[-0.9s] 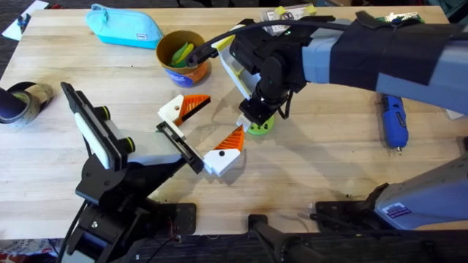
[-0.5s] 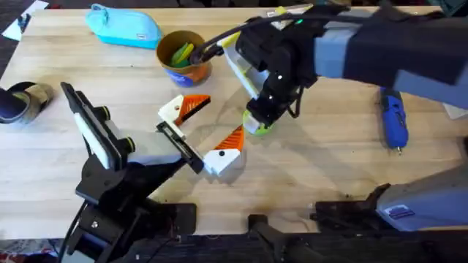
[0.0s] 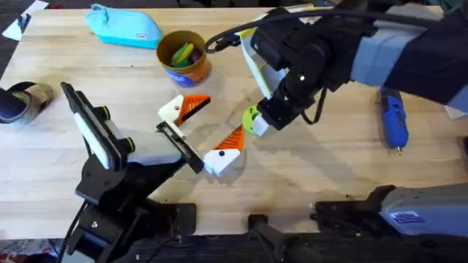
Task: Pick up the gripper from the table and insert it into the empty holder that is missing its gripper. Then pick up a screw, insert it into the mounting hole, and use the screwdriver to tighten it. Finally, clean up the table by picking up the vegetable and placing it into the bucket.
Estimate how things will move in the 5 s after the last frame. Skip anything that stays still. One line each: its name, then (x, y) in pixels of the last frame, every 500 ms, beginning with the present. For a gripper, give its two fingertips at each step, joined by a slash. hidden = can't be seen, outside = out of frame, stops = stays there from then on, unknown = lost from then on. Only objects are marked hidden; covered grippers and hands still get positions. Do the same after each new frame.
robot's right gripper: (263, 129)/(274, 120) (258, 133)/(268, 125) (263, 129)/(263, 129) (265, 122)/(265, 122) (239, 68)/(239, 68) (187, 91)/(187, 91) (172, 102)/(172, 102) (176, 107)/(176, 107) (178, 107)/(178, 107) (177, 107)/(177, 107) (172, 105)/(172, 105)

